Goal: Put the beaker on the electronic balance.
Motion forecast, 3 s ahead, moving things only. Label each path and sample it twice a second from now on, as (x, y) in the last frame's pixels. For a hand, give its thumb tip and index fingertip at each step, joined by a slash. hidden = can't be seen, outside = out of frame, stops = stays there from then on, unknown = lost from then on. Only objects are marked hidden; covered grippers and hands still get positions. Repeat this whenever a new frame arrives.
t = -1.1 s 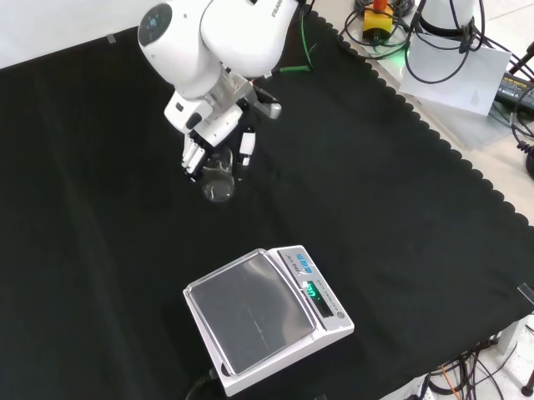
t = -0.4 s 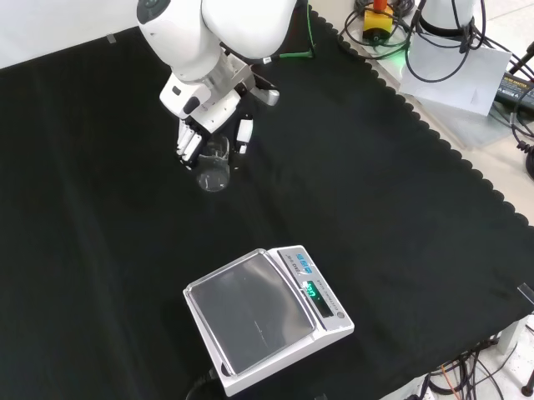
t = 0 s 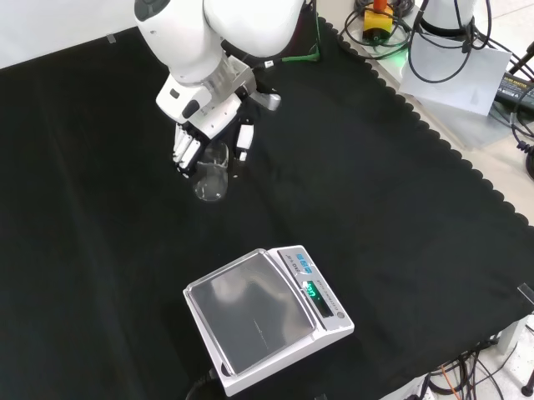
clear glass beaker: (211, 172) (211, 195) (217, 230) (230, 260) (241, 271) (246, 274) (247, 274)
white robot hand: (234, 175)/(187, 176) (237, 198)/(189, 202) (244, 231)/(194, 240) (256, 257)/(214, 275) (266, 267)/(226, 287) (271, 270)/(231, 291) (272, 269)/(233, 291)

